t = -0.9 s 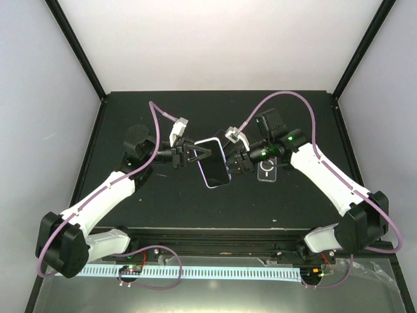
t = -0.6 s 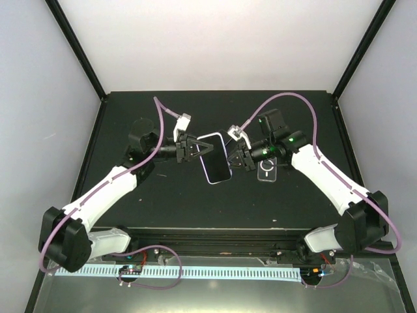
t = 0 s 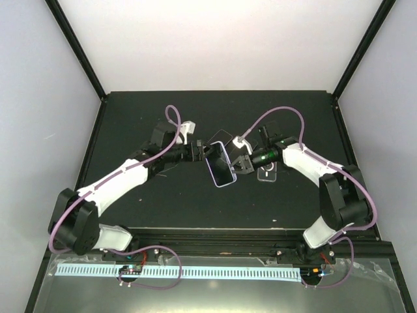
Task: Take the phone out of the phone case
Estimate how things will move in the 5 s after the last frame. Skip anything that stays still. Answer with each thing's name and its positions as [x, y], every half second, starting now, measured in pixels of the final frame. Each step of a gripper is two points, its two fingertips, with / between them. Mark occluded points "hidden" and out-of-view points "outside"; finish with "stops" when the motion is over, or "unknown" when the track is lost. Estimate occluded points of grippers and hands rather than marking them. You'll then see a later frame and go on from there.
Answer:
dark phone with blue edge: [220, 164] [227, 164] [236, 182] [236, 181] [236, 180] [236, 177] [235, 176] [234, 173] [220, 169] [196, 164] [184, 167]
lavender phone case: [221, 164] [228, 164] [238, 182] [238, 181] [237, 180] [237, 178] [236, 176] [236, 173] [240, 163] [247, 148] [265, 148]
robot's left gripper: [200, 149]/[213, 149] [197, 163]/[213, 167] [215, 178]/[229, 187] [223, 189]/[235, 203] [232, 181]/[245, 193] [229, 181]/[241, 192] [228, 179]/[240, 190] [230, 181]/[232, 183] [221, 176]/[223, 177] [189, 176]/[191, 177] [178, 181]/[179, 181]
robot's right gripper: [227, 170]/[227, 170] [233, 170]/[234, 171] [241, 187]/[242, 188] [241, 186]/[242, 186] [241, 186]/[242, 186] [240, 185]/[241, 185] [239, 184]/[240, 184] [236, 181]/[237, 181] [232, 173]/[232, 173] [254, 155]/[254, 155] [271, 154]/[271, 153]

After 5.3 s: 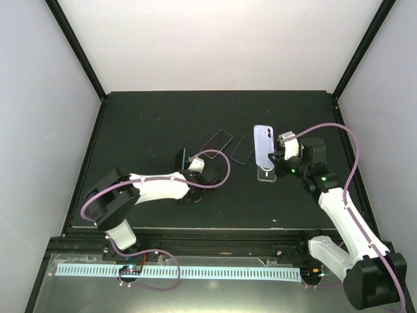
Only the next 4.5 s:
lavender phone case: [264, 147] [264, 146] [278, 136] [301, 150] [301, 177] [299, 185] stops
robot's left gripper: [179, 175]/[181, 176] [177, 174]/[186, 178] [180, 170]/[198, 177] [183, 163]/[203, 180] [170, 165]/[191, 182] [168, 164]/[190, 179] [167, 163]/[189, 178] [160, 160]/[183, 172] [134, 154]/[162, 158] unknown
robot's right gripper: [270, 155]/[270, 155] [270, 154]/[271, 154] [284, 144]/[284, 144] [307, 156]/[308, 156] [308, 181]/[309, 181] [305, 192]/[306, 192] [308, 188]/[315, 187] [303, 168]/[312, 164] [285, 136]/[310, 130] unknown

